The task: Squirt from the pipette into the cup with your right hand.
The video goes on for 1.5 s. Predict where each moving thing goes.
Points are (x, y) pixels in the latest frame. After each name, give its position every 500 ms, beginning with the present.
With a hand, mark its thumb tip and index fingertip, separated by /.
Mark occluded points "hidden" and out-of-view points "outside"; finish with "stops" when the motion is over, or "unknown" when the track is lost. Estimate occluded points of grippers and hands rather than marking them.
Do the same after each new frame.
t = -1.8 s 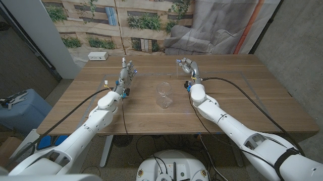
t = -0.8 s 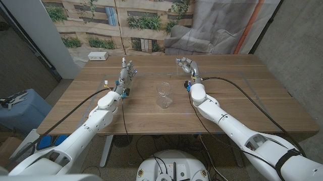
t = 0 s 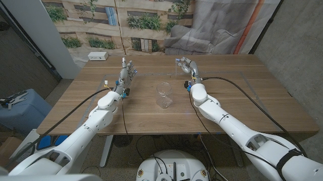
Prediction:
clear plastic pipette: (176, 69) (176, 70) (173, 78) (173, 81)
right robot hand: (177, 60)/(177, 59) (178, 60)/(178, 59) (180, 57)/(181, 57) (184, 53)/(185, 52)

